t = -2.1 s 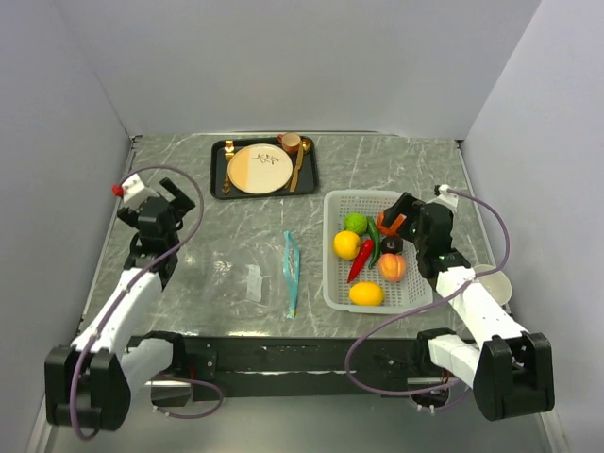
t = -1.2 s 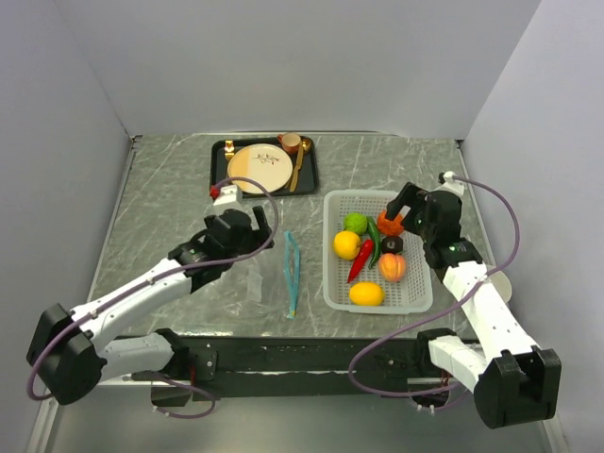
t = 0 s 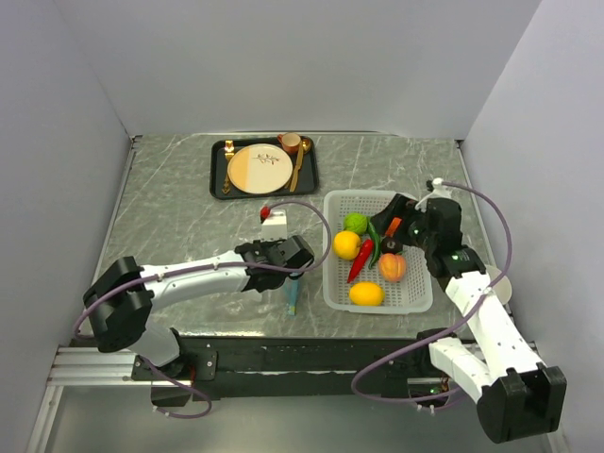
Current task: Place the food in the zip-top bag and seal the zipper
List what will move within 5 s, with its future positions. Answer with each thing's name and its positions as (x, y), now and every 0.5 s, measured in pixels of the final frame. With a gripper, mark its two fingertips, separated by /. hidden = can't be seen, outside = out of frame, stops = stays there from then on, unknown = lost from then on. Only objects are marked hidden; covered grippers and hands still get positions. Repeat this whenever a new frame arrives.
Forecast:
clear zip-top bag with blue zipper: (256, 273) (258, 248) (257, 249) (257, 249) (256, 248) (254, 240) (253, 240) (252, 242) stops
robot's left gripper: (275, 259)/(275, 259) (260, 232)/(260, 232) (258, 235)/(258, 235) (259, 235)/(259, 235) (243, 235)/(271, 231) (245, 248)/(267, 241) (228, 232)/(249, 223) (236, 229)/(249, 225) (244, 235)/(263, 230) (248, 236)/(260, 233) (245, 237)/(256, 234)
robot's right gripper: (371, 218)/(396, 227) (319, 237)/(337, 237) (289, 237)/(306, 233) (281, 230)/(287, 229) (280, 225)/(280, 225) (282, 218)/(282, 218) (282, 222)/(282, 222) (282, 226)/(282, 226) stops

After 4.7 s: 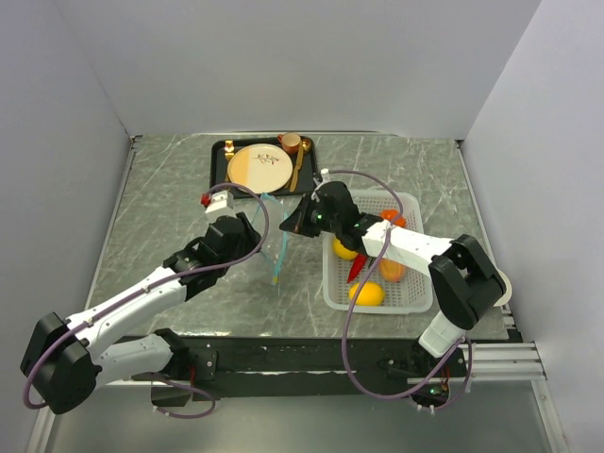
clear zip-top bag with blue zipper: (254, 244) (251, 245) (252, 245) (253, 245) (250, 244) (249, 244) (249, 245) (249, 256) (252, 256) (244, 257) (244, 257)
robot's left gripper: (247, 238)/(259, 235) (249, 230)/(249, 230) (238, 233)/(260, 227) (244, 238)/(257, 234) (246, 233)/(246, 233) (249, 227)/(249, 227) (250, 227)/(250, 227) (256, 238)/(256, 238) (263, 239)/(263, 239) (244, 242)/(244, 242) (247, 243)/(247, 243)
robot's right gripper: (281, 227)/(281, 227) (281, 232)/(281, 232) (280, 230)/(280, 230) (279, 230)/(279, 230) (279, 231)/(279, 231) (275, 229)/(289, 231) (327, 209)/(348, 214) (368, 236)/(390, 245) (384, 253)/(407, 265) (385, 254)/(411, 267) (373, 258)/(398, 269)

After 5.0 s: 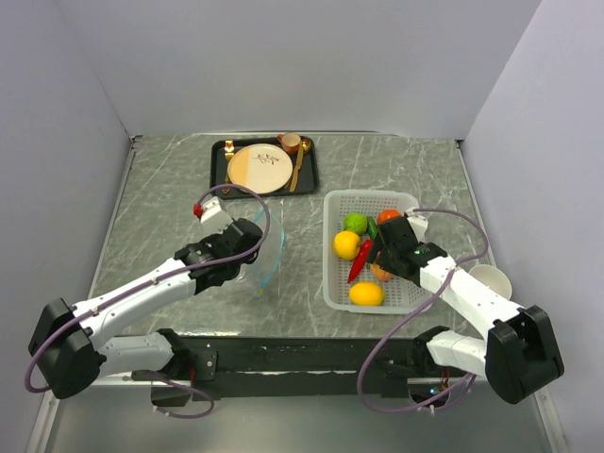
clear zip-top bag with blue zipper: (244, 257) (247, 247) (248, 247) (251, 248) (251, 248) (251, 247) (252, 248) (250, 249) (248, 248) (242, 242) (213, 230)
peach: (383, 267) (381, 263) (360, 243) (317, 232) (289, 237) (279, 236) (265, 251) (254, 255) (245, 256) (240, 250) (211, 251)
robot's left gripper: (247, 243)/(247, 243) (251, 236)/(251, 236) (251, 235)/(251, 235) (258, 239)/(258, 239) (259, 237)/(259, 237) (257, 234)/(257, 234) (255, 232)/(255, 232) (253, 231)/(253, 231) (250, 230)/(250, 230) (236, 225)/(236, 225) (193, 221)/(193, 221)
robot's right gripper: (373, 258)/(398, 268) (373, 253)/(395, 263) (357, 236)/(378, 243) (303, 232)/(321, 233) (275, 234)/(293, 234) (269, 230)/(289, 230) (271, 233)/(297, 233) (282, 235)/(306, 236) (285, 250)/(298, 251) (278, 229)/(278, 229) (247, 217)/(247, 217)

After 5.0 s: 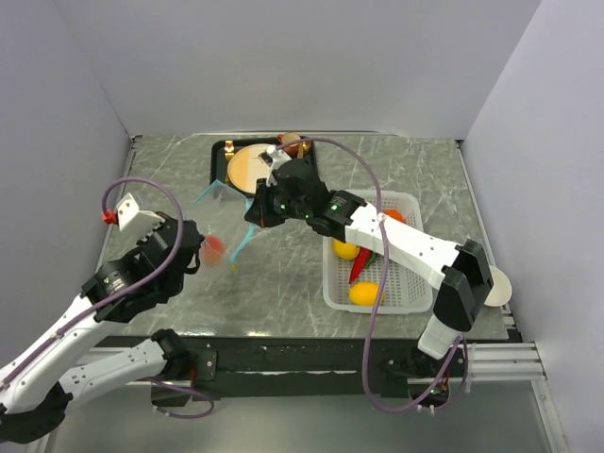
clear zip-top bag with blue zipper: (213, 230) (216, 229) (220, 242) (237, 250) (244, 250) (247, 248) stops
peach: (211, 250) (208, 262) (196, 275) (209, 280) (216, 279) (218, 278) (220, 276) stops
robot's left gripper: (193, 222)/(193, 222) (206, 216)/(206, 216) (216, 218)/(216, 218) (238, 225)/(238, 225) (250, 221)/(250, 221) (255, 222)/(255, 222) (257, 225)/(257, 225) (260, 224)/(260, 224) stops
robot's right gripper: (246, 216)/(246, 216) (250, 213)/(250, 213) (249, 235)/(249, 235) (277, 246)/(277, 246) (287, 236)/(298, 236) (318, 220)/(335, 223) (347, 228)/(375, 238) (340, 237)/(368, 245) (338, 239)/(360, 245) (340, 237)/(355, 241) (346, 233)/(361, 236)

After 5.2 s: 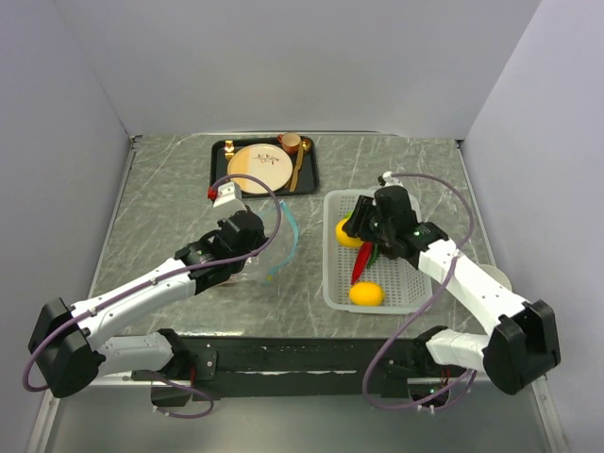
round yellow-orange citrus fruit: (350, 232) (319, 223) (291, 228) (260, 247) (248, 255) stops
robot's right gripper: (345, 227)/(360, 230) (317, 218)/(330, 221) (284, 223)/(297, 224) (273, 227)/(295, 228) (293, 219)/(320, 221) (345, 214)/(373, 225) (371, 223)/(399, 237) (384, 233)/(410, 248) (386, 235)/(406, 247) (384, 239)/(404, 250) (383, 241)/(400, 250)

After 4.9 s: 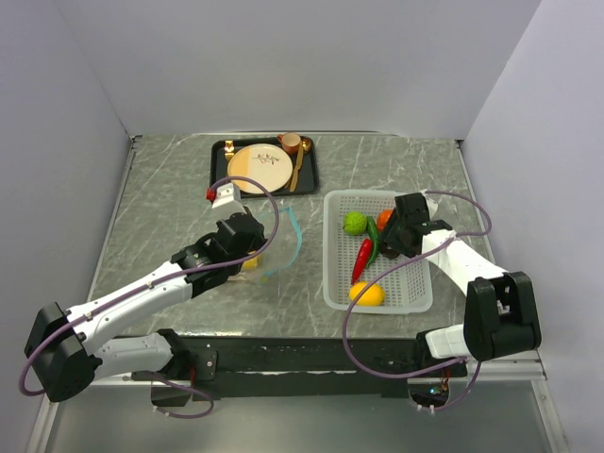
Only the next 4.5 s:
dark purple round fruit: (390, 248) (386, 243) (378, 230) (325, 225) (296, 235) (277, 249) (271, 247) stops
robot's right gripper: (383, 241)/(400, 250) (382, 238)/(399, 246) (371, 224)/(387, 232) (322, 220)/(337, 223) (292, 232)/(306, 233) (278, 238)/(298, 237) (299, 223)/(326, 223) (353, 242)/(382, 251) (351, 276)/(380, 282) (353, 289)/(384, 292)

